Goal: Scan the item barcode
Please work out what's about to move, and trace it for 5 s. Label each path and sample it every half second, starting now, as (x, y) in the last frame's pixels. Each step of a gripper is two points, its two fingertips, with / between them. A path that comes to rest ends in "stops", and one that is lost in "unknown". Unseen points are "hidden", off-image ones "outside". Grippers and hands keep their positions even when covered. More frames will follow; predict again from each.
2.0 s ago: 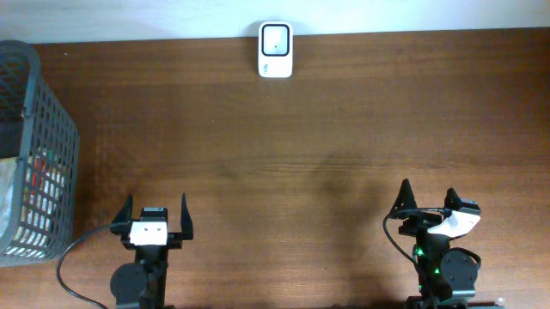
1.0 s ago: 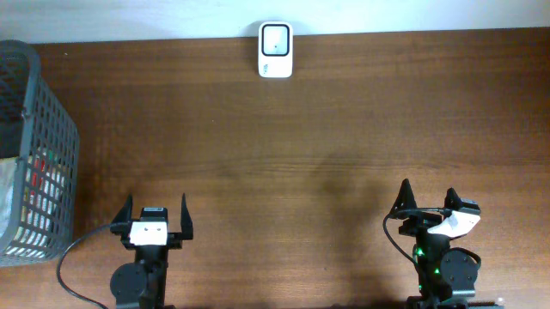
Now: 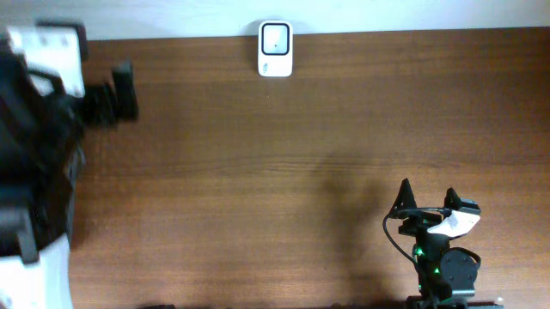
red coffee stick sachet: hidden (37, 176) (40, 178) (39, 180) (15, 163) (50, 179) hidden (220, 94) (281, 160) stops
robot's left gripper: (55, 55)/(127, 58) outside (33, 168)/(51, 155) (40, 162)/(40, 161) (13, 152)/(18, 148) (31, 173)/(43, 162) outside (250, 98)/(250, 98) (115, 27)/(158, 25) outside/(23, 120) (36, 140)/(41, 138)

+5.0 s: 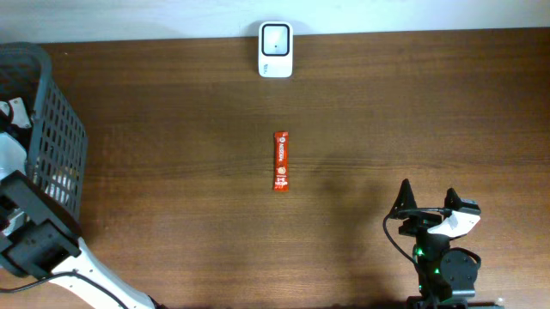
small teal tissue pack: hidden hidden hidden (5, 67) (169, 124) (237, 163) (241, 168) stops
pale yellow snack bag: (15, 196) (15, 196) (15, 196) (15, 196) (15, 196) hidden (15, 196) (15, 196) (15, 196) hidden (165, 62)
robot's left gripper: (36, 140)/(41, 138) outside (28, 144)/(56, 133) outside (194, 114)/(199, 114) (130, 41)/(179, 44) outside/(16, 155) outside/(23, 186) (2, 230)/(16, 225) outside (101, 92)/(101, 92)

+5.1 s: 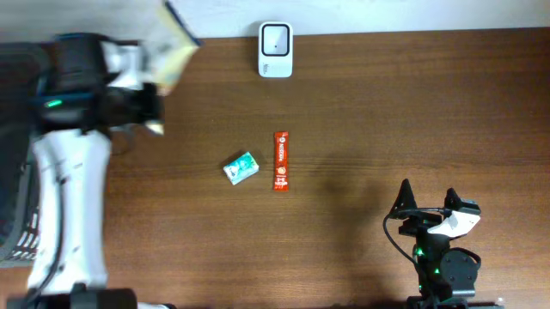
small teal tissue pack: (241, 168) (241, 168) hidden (261, 164) (261, 164) (261, 164) (261, 164) (261, 164) (262, 164) (267, 165) (267, 165)
pale yellow snack bag: (165, 62) (220, 136) (243, 154) stops
white tube with gold cap: (49, 208) (49, 208) (49, 208) (49, 208) (49, 208) (48, 206) (38, 189) (40, 125) (190, 120) (212, 150) (209, 148)
robot's left gripper: (154, 102)/(154, 102) (208, 173)/(208, 173) (245, 123)/(284, 120) outside (7, 199)/(44, 181) (35, 196)/(63, 197) (38, 185)/(40, 185) (26, 42)/(27, 41) (205, 116)/(206, 116) (188, 117)/(224, 111) (94, 66)/(142, 68)
robot's right gripper: (405, 180)/(447, 188) (405, 180)/(447, 188) (405, 180)/(447, 188) (405, 180)/(447, 188) (405, 180)/(447, 188) (405, 180)/(447, 188) (405, 180)/(447, 188) (405, 180)/(447, 188) (405, 180)/(447, 188) (405, 180)/(447, 188) (375, 188)/(414, 182)

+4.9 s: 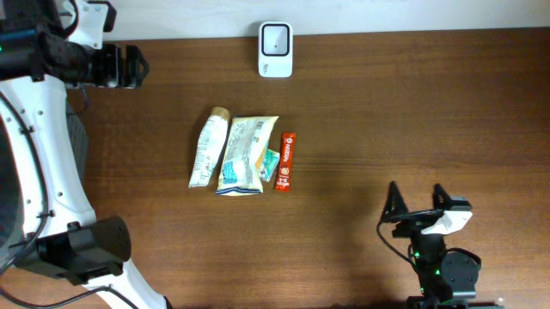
red coffee stick sachet: (285, 161) (285, 161) (285, 161) (284, 162) (289, 169) (300, 176) (302, 177) (303, 179) (300, 176) (297, 174) (295, 172)
robot's right gripper: (390, 183)/(431, 183) (320, 145)/(355, 135) (266, 163)/(292, 160) (273, 171)/(286, 173) (305, 174)/(306, 174) (290, 199)/(302, 190) (297, 138)/(321, 139) (291, 184)/(305, 184) (299, 184)/(300, 184) (287, 179)/(295, 181) (278, 175)/(287, 174)

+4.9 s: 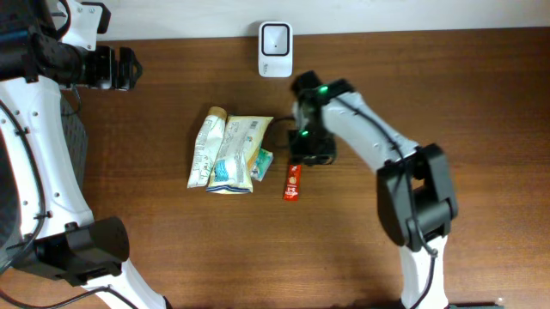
red coffee stick sachet: (295, 172) (295, 172) (267, 158) (251, 149) (285, 165) (290, 181) (290, 181) (289, 184) (272, 148) (302, 124) (314, 135)
robot's right gripper: (289, 165)/(300, 165) (284, 179)/(291, 179) (293, 180)/(293, 180) (238, 154)/(238, 154) (295, 164)/(301, 167) (285, 185)/(294, 183) (288, 193)/(298, 188) (294, 193)/(295, 193) (267, 164)/(267, 164) (285, 157)/(285, 157) (302, 141)/(302, 141)

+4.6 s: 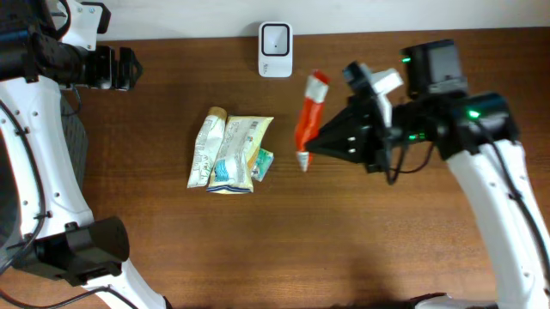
red coffee stick sachet: (310, 120) (315, 139) (319, 157) (322, 172) (339, 156) (363, 168) (362, 168) (343, 166) (294, 169) (299, 174) (309, 191)
robot's right gripper: (305, 147)/(305, 146) (295, 146)/(295, 146) (319, 181)/(322, 181) (303, 157)/(320, 145) (335, 130)/(335, 130) (375, 142)/(394, 144) (333, 171)/(348, 175) (346, 178)/(346, 178) (297, 184)/(308, 185) (314, 151)/(314, 151) (310, 200)/(322, 194)

